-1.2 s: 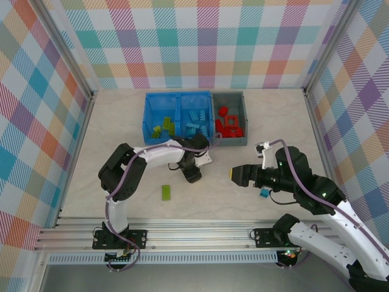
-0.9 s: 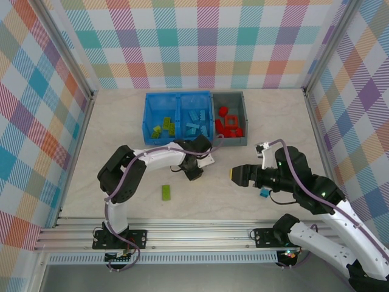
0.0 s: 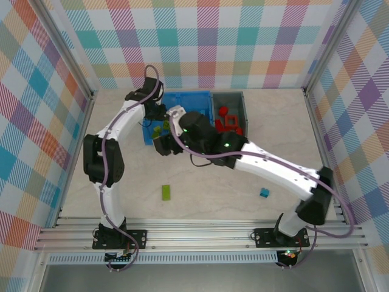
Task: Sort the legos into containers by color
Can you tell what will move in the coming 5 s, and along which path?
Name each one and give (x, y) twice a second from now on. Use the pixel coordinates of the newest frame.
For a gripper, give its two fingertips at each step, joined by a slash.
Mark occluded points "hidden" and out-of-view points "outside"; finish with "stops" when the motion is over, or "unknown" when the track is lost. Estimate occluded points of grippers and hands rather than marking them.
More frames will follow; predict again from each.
small blue lego brick: (264, 192) (264, 192) (264, 192) (264, 192) (264, 192) (263, 190) hidden hidden hidden (187, 120) (187, 120)
robot's left gripper: (157, 116)/(162, 116) (156, 113)/(163, 113) (156, 117)/(168, 115) (198, 160)/(213, 163) (200, 174)/(215, 178) (196, 169)/(210, 172) (177, 145)/(194, 148) (186, 133)/(205, 137) (184, 136)/(202, 140) (153, 164)/(169, 165) (157, 191)/(172, 191)
robot's right gripper: (157, 139)/(174, 130) (158, 137)/(176, 130) (214, 139)/(233, 141) (254, 180)/(271, 190) (256, 188)/(272, 196) (259, 189)/(266, 192) (209, 145)/(216, 146) (191, 118)/(197, 119) (183, 119)/(194, 120) (184, 113)/(196, 112) (198, 201)/(209, 191)

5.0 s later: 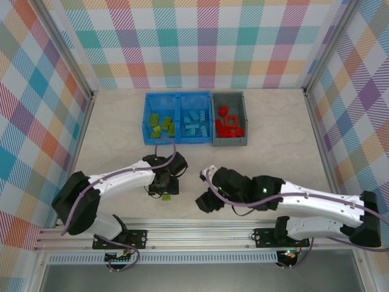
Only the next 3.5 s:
green lego brick: (166, 192) (166, 192) (167, 187) (164, 148) (162, 115) (162, 114) (161, 120) (160, 120)
robot's left gripper: (157, 191)/(172, 190) (162, 194)/(173, 193) (164, 193)/(170, 193) (160, 144)/(166, 143) (159, 114)/(165, 113) (158, 114)/(165, 114) (148, 113)/(167, 110) (108, 147)/(130, 138)
robot's right gripper: (198, 199)/(208, 189) (199, 204)/(210, 194) (199, 204)/(209, 195) (186, 169)/(199, 162) (173, 138)/(187, 134) (172, 137)/(186, 132) (182, 135)/(204, 130) (269, 139)/(294, 145)

